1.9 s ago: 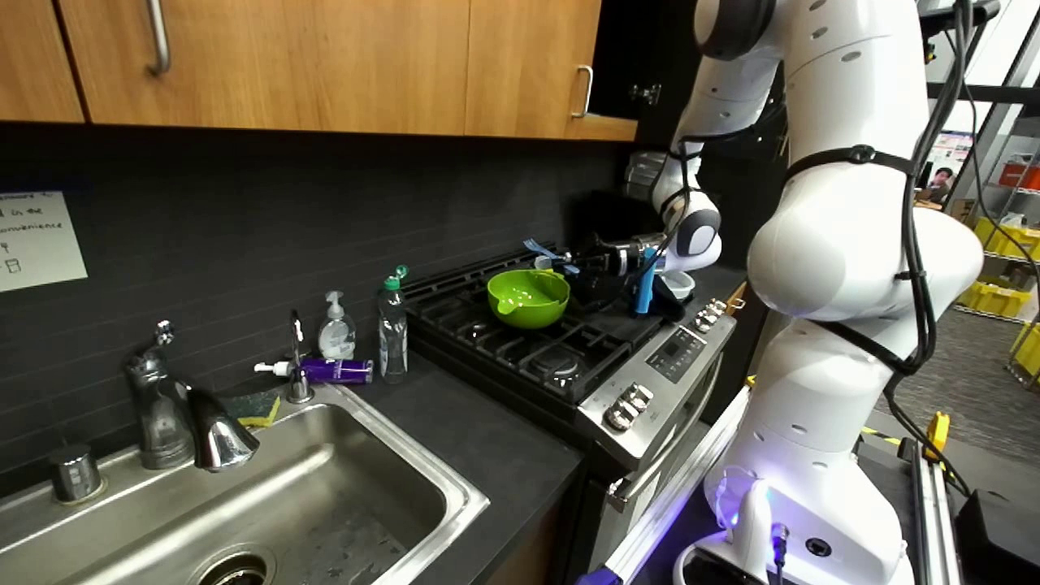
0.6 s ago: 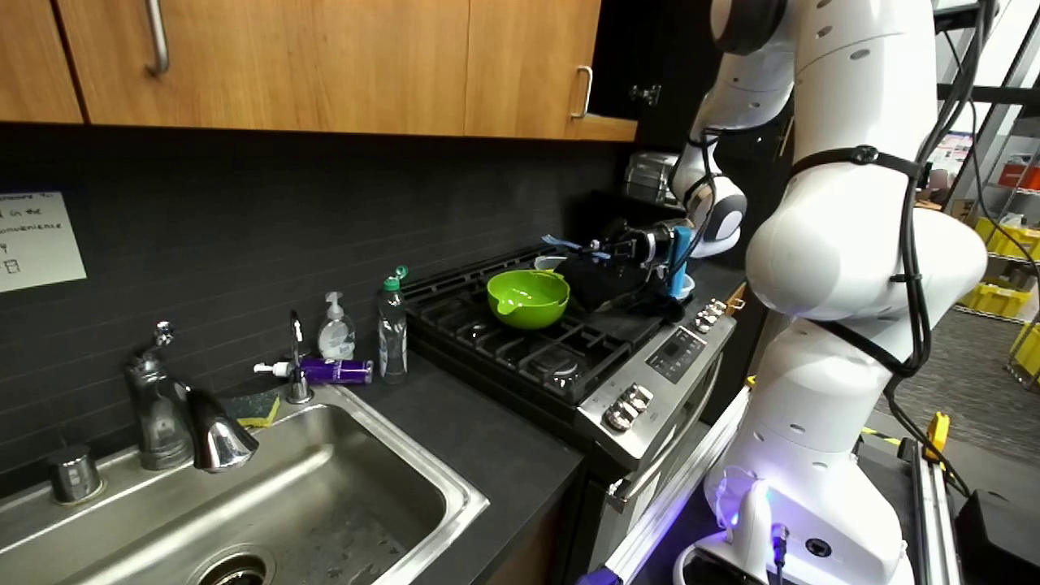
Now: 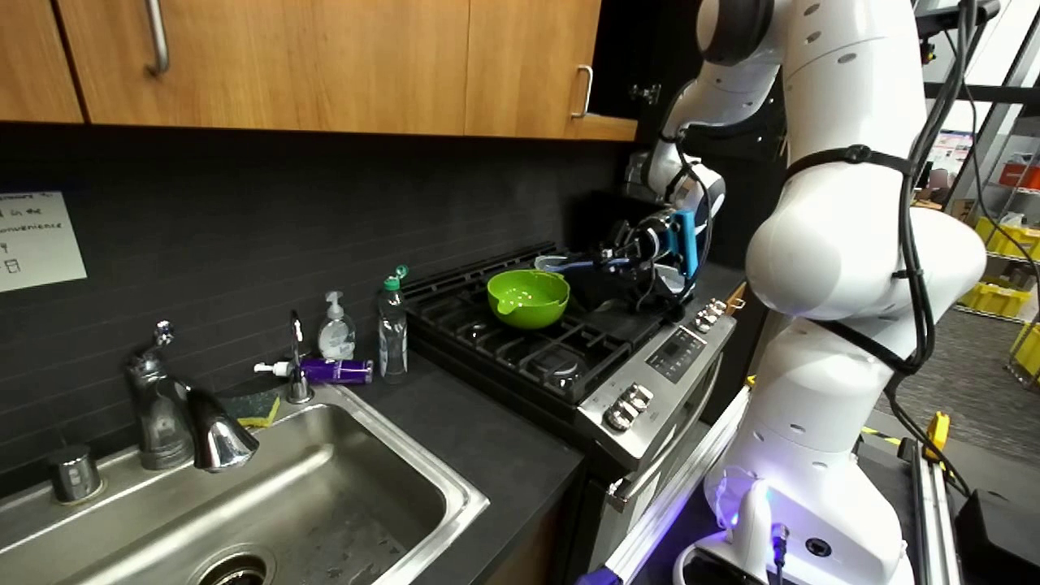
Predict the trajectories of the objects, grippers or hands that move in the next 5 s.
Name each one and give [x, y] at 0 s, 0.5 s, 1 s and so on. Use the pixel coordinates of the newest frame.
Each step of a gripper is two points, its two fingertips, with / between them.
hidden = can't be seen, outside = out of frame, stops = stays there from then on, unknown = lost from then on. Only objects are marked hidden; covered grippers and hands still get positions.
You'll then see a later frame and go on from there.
blue spatula: [582, 265] [574, 266] [569, 263] [563, 260] [556, 262] [553, 272] [550, 283] [548, 293] stops
gripper: [598, 268]/[598, 266] [595, 267]/[594, 265] [580, 256]/[579, 253] [570, 253]/[570, 250] [560, 258]/[559, 255] [553, 265]/[552, 263] [548, 283]/[547, 281] [550, 293]/[549, 290] [558, 299]/[557, 297] stops

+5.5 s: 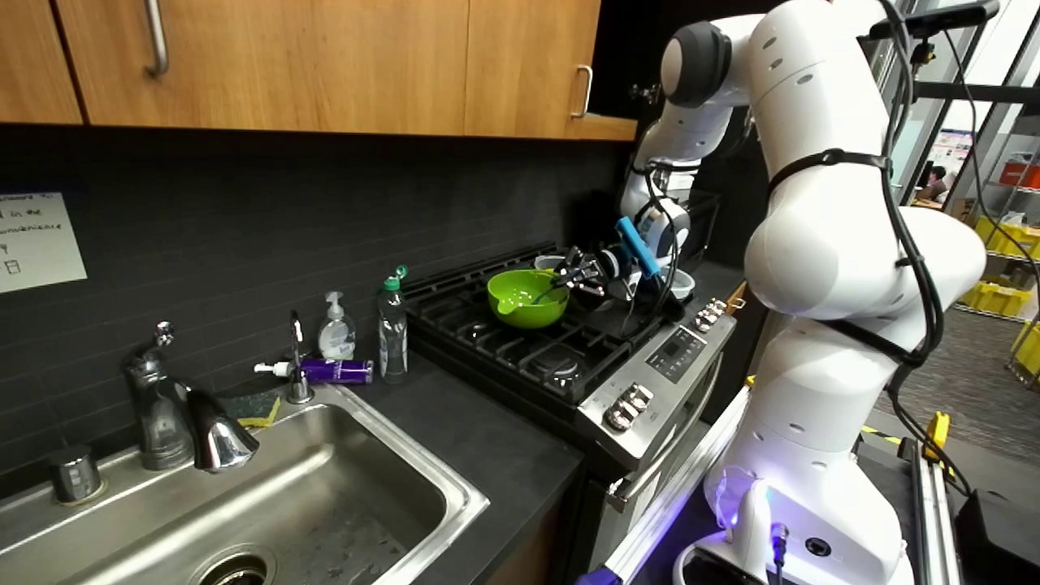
gripper: [556, 286]/[554, 284] [540, 263]/[539, 261] [542, 263]/[541, 261] [543, 274]/[542, 272] [539, 275]/[537, 273] [533, 279]/[531, 277] [533, 288]/[532, 286] [534, 292]/[533, 291] [538, 292]/[536, 291] [545, 292]/[544, 290] [547, 291]/[546, 289]

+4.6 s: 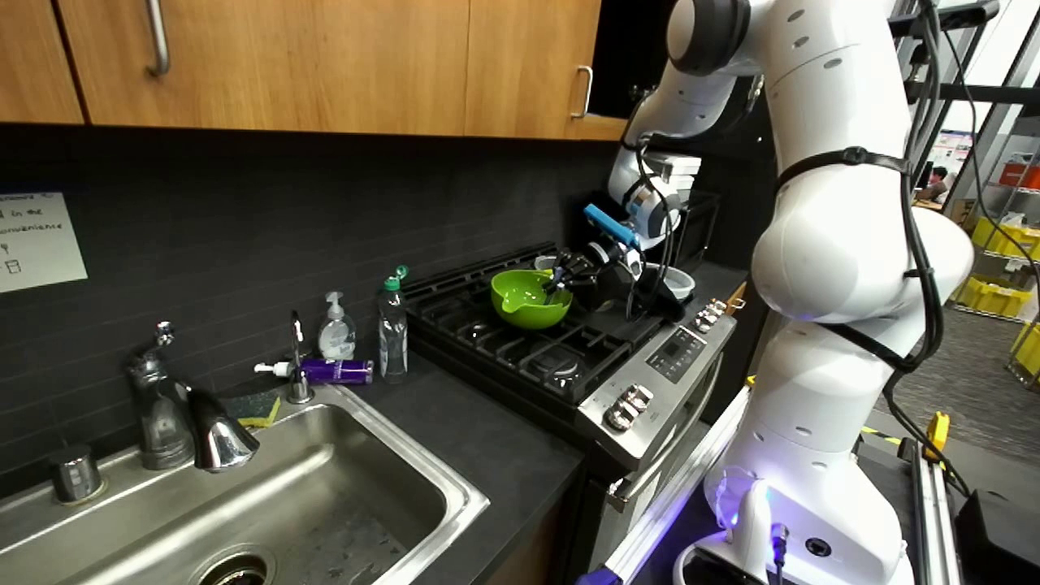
blue spatula: [554, 288] [554, 287] [552, 284] [550, 283] [535, 280] [525, 282] [526, 286] [533, 289] stops
gripper: [546, 292]/[545, 290] [547, 290]/[546, 289] [549, 285]/[547, 283] [546, 281]/[544, 279] [529, 271]/[528, 269] [518, 271]/[517, 269] [521, 287]/[519, 285] [528, 288]/[526, 287] [535, 289]/[533, 288] [544, 286]/[542, 284] [550, 275]/[548, 274]

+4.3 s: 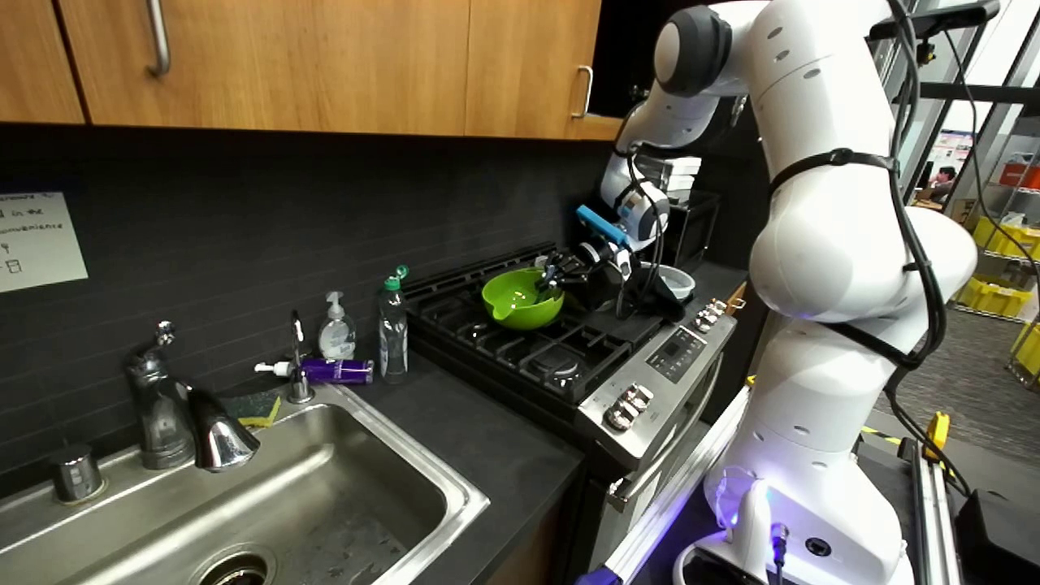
gripper: [538, 289]/[537, 288] [551, 278]/[550, 277] [544, 273]/[542, 272] [521, 266]/[520, 264] [517, 271]/[515, 269] [520, 282]/[519, 280] [534, 288]/[532, 286] [538, 287]/[537, 285] stops

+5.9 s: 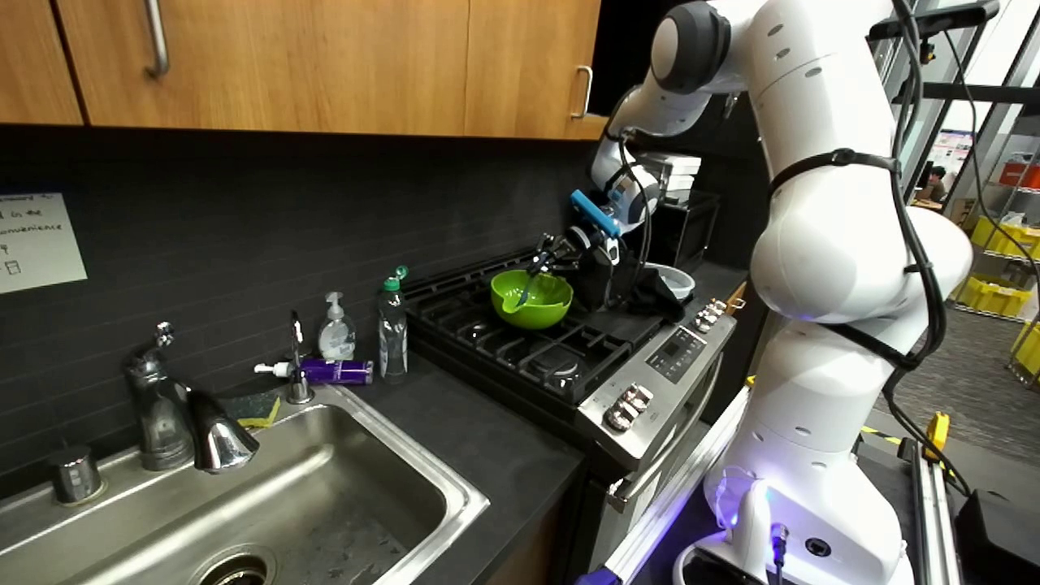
blue spatula: [531, 283] [524, 281] [529, 284] [535, 286] [545, 280] [553, 271] [557, 266] [557, 262] [558, 262] [556, 269] [550, 278]
gripper: [530, 273]/[529, 272] [530, 271]/[528, 269] [539, 279]/[537, 277] [546, 283]/[545, 281] [557, 282]/[556, 280] [560, 274]/[559, 272] [560, 271]/[559, 269] [559, 261]/[558, 259] [555, 256]/[553, 254] [553, 267]/[551, 265] [549, 281]/[547, 280]

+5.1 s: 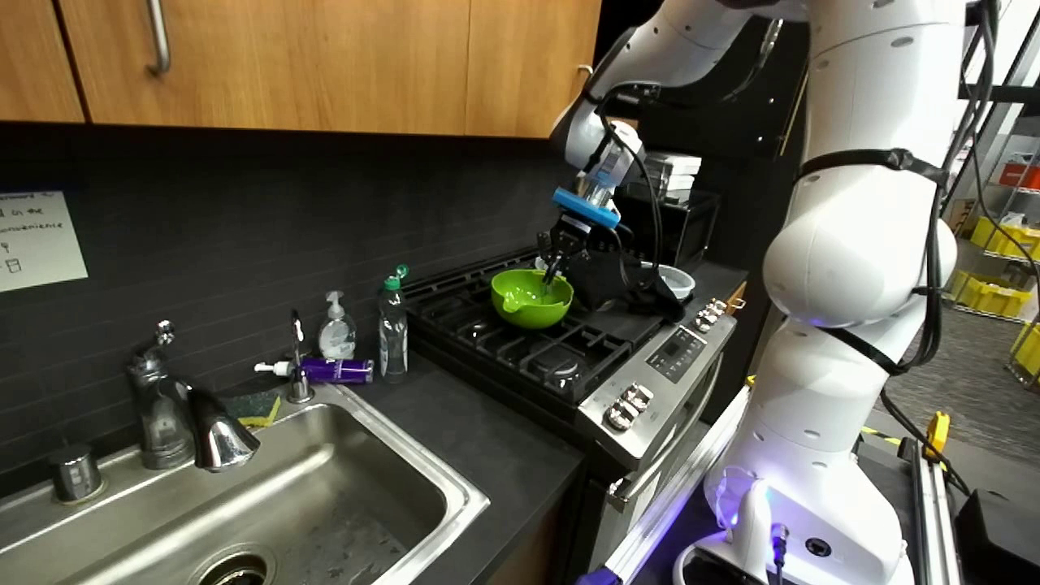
blue spatula: [549, 280] [548, 287] [548, 294] [543, 297] [538, 299] stops
gripper: [548, 283]/[546, 282] [547, 289]/[536, 284] [556, 287]/[526, 273] [554, 282]/[521, 266] [552, 283]/[516, 265] [552, 284]/[517, 263] [552, 287]/[517, 267] [565, 298]/[531, 277] [580, 297]/[549, 275] [600, 278]/[569, 254] [608, 269]/[573, 250]

